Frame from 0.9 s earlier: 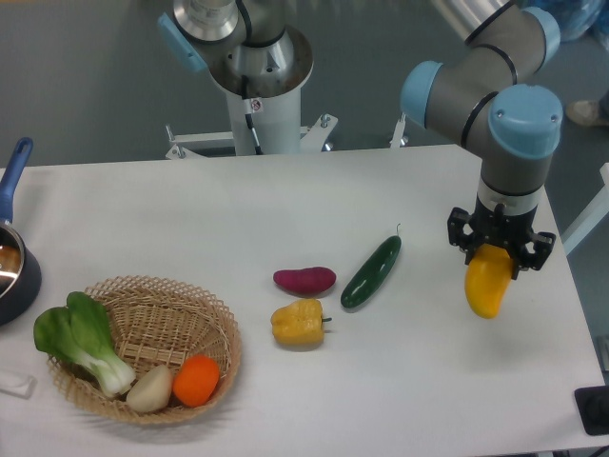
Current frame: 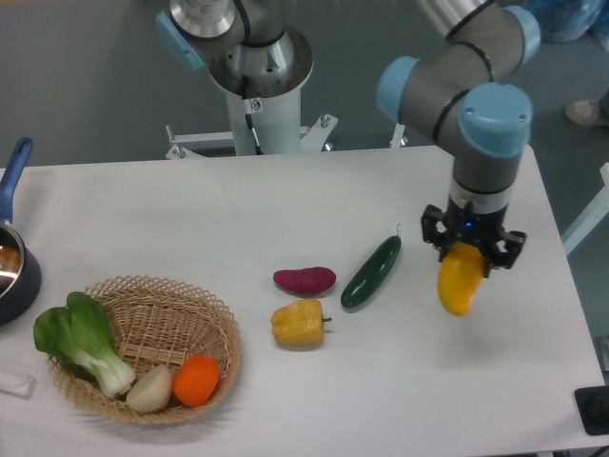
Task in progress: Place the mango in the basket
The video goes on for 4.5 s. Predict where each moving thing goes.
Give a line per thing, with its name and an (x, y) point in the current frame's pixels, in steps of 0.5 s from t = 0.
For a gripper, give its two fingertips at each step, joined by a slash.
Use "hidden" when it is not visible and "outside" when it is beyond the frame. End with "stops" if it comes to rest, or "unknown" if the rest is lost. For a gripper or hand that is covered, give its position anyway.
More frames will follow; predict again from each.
yellow mango: (461, 277) (410, 290) (343, 301) (239, 304) (195, 306) (151, 307) (148, 320) (154, 317) stops
gripper: (483, 270)/(460, 263) (440, 277)/(418, 269) (368, 301)/(347, 292) (244, 301)/(230, 288) (169, 294)/(159, 276) (143, 312)/(131, 284) (136, 316)/(114, 277) (200, 294)/(167, 263) (347, 274)/(299, 253) (474, 234)/(422, 214)

